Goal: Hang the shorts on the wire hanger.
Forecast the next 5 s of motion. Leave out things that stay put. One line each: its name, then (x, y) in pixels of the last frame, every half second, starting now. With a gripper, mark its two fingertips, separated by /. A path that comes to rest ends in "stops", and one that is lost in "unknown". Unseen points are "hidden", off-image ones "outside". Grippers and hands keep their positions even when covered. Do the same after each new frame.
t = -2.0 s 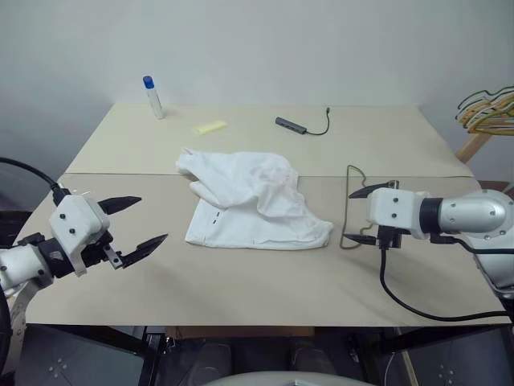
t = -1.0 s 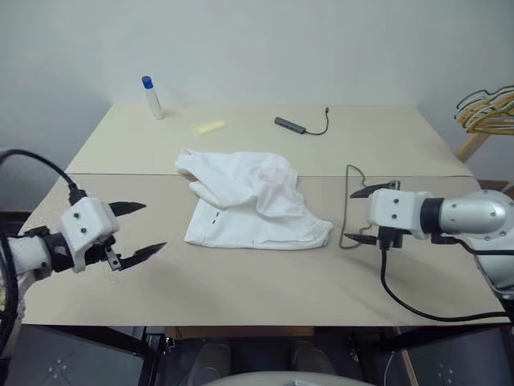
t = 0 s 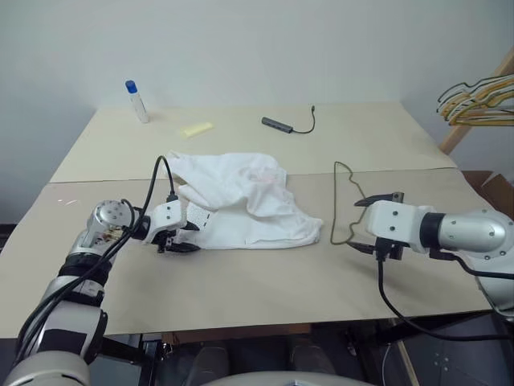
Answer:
white shorts: (239, 203) (237, 203) (230, 206) (225, 209) (223, 205) (221, 197) (227, 74) (223, 199) (215, 237) (211, 244) (210, 245)
green wire hanger: (351, 203) (349, 203) (349, 203) (350, 203) (355, 206) (359, 207) (346, 199) (339, 201) (350, 205) stops
left gripper: (200, 229)/(201, 249) (194, 237)/(197, 242) (168, 236)/(170, 242) (161, 238)/(164, 244) (159, 220)/(163, 225) (170, 173)/(172, 176) (117, 33)/(118, 36) (140, 254)/(141, 257) (144, 318)/(146, 324) (158, 278)/(154, 322) (214, 207)/(222, 253)
right gripper: (353, 205)/(345, 243) (348, 199)/(337, 235) (305, 220)/(309, 253) (291, 232)/(295, 251) (288, 225)/(290, 230) (283, 185)/(284, 189) (320, 65)/(321, 70) (288, 234)/(289, 239) (300, 269)/(304, 274) (307, 227)/(314, 269) (301, 195)/(311, 205)

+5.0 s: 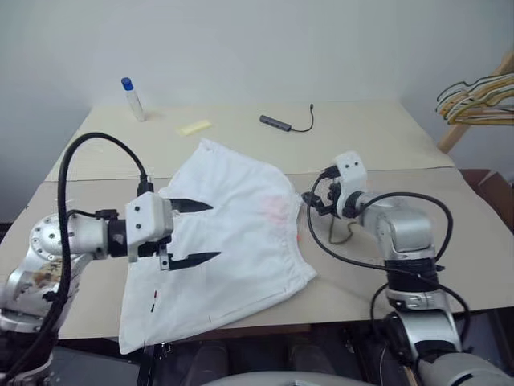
white shorts: (210, 245) (196, 254) stops
green wire hanger: (349, 203) (330, 197) (330, 198) (327, 198) (323, 162) (270, 179) (251, 195) (249, 165) (234, 115) (233, 98) (233, 80)
left gripper: (214, 207)/(222, 253) (230, 195)/(239, 242) (229, 200)/(238, 247) (227, 197)/(238, 243) (230, 158)/(251, 162) (258, 158)/(263, 160) (248, 173)/(251, 175) (243, 155)/(246, 158) (223, 105)/(227, 107) (204, 78)/(208, 80) (184, 51)/(189, 54)
right gripper: (301, 195)/(311, 205) (306, 208)/(310, 218) (298, 214)/(302, 220) (304, 218)/(305, 221) (304, 195)/(306, 199) (269, 199)/(271, 203) (259, 220)/(260, 223) (258, 210)/(259, 213) (283, 150)/(255, 183) (270, 174)/(258, 197) (258, 199)/(262, 212)

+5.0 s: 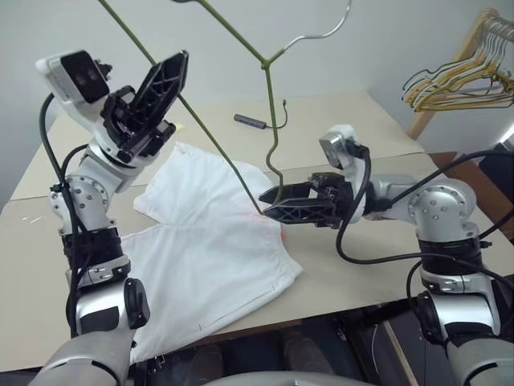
white shorts: (196, 254) (196, 254) (197, 254) (197, 253) (199, 253) (201, 252) (201, 251) (199, 251) (199, 250) (206, 245) (213, 241)
green wire hanger: (233, 80) (231, 94) (226, 99) (266, 137) (305, 193) (345, 248) (336, 241) (321, 234) (310, 225) (322, 235) (317, 213)
left gripper: (184, 51)/(189, 54) (187, 68)/(192, 71) (210, 97)/(214, 100) (223, 145)/(228, 164) (221, 179)/(226, 207) (218, 214)/(225, 249) (218, 216)/(226, 252) (214, 219)/(225, 253) (218, 224)/(228, 257) (222, 232)/(231, 267) (223, 231)/(233, 266)
right gripper: (258, 199)/(262, 212) (249, 210)/(248, 215) (242, 210)/(240, 213) (277, 233)/(276, 236) (318, 268)/(318, 271) (360, 302)/(359, 306) (351, 294)/(350, 298) (341, 285)/(341, 288) (332, 271)/(331, 274) (347, 284)/(346, 287) (337, 262)/(336, 265)

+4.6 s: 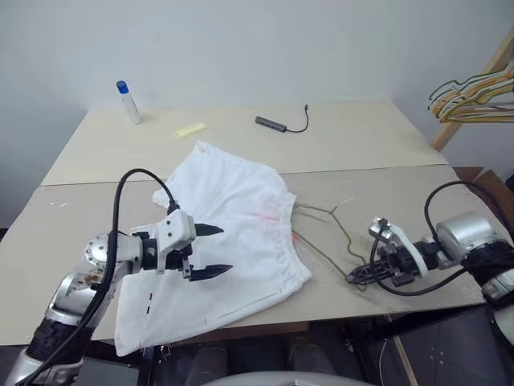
white shorts: (206, 245) (214, 240) (222, 236) (218, 235) (208, 243) (205, 244) (202, 248) (201, 248) (196, 249) (208, 246) (220, 243)
green wire hanger: (322, 229) (316, 209) (309, 189) (288, 172) (257, 172) (248, 179) (244, 179) (241, 180) (228, 173) (226, 172) (223, 170)
left gripper: (224, 231)/(234, 266) (223, 231)/(233, 266) (222, 232)/(231, 266) (207, 180)/(219, 217) (181, 122)/(188, 161) (207, 153)/(204, 180) (207, 162)/(211, 180) (201, 165)/(208, 180) (189, 162)/(197, 175) (184, 164)/(193, 178) (180, 166)/(190, 180)
right gripper: (347, 277)/(346, 280) (334, 259)/(333, 262) (321, 241)/(320, 244) (319, 218)/(319, 221) (301, 211)/(300, 215) (296, 215)/(294, 218) (294, 213)/(292, 217) (306, 201)/(298, 213) (340, 195)/(319, 214) (323, 200)/(311, 212) (307, 205)/(303, 210)

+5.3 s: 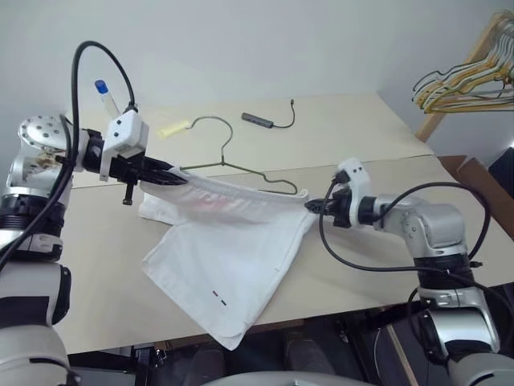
white shorts: (229, 240) (231, 240) (236, 239) (239, 238) (240, 232) (244, 224) (246, 218) (252, 217) (253, 222) (254, 224) (286, 224)
green wire hanger: (222, 170) (223, 169) (225, 170) (226, 166) (223, 167) (225, 163) (226, 155) (229, 157) (231, 163) (232, 160) (316, 159)
left gripper: (178, 168)/(188, 182) (180, 169)/(190, 183) (182, 170)/(193, 183) (183, 169)/(194, 181) (181, 169)/(191, 180) (183, 164)/(194, 176) (184, 159)/(195, 170) (187, 160)/(199, 171) (189, 162)/(201, 177) (191, 152)/(202, 180) (178, 104)/(200, 131)
right gripper: (305, 203)/(304, 206) (307, 203)/(306, 207) (312, 196)/(311, 200) (316, 197)/(315, 200) (316, 185)/(315, 188) (290, 170)/(289, 173) (275, 159)/(274, 162) (281, 148)/(275, 178) (280, 155)/(272, 177) (280, 162)/(270, 176) (341, 179)/(337, 184)

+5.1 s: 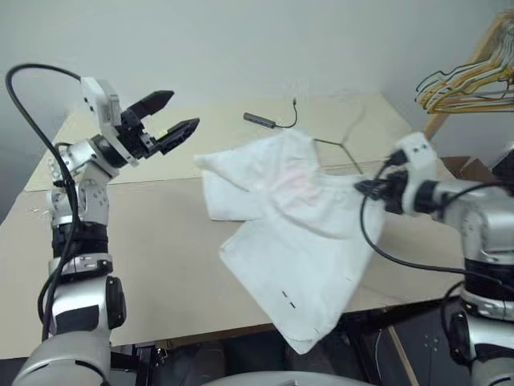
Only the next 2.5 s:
white shorts: (294, 224) (352, 221) (411, 219) (459, 219) stops
left gripper: (174, 92)/(200, 119) (181, 90)/(203, 123) (188, 88)/(206, 126) (195, 88)/(210, 130) (195, 86)/(208, 130) (194, 81)/(208, 126)

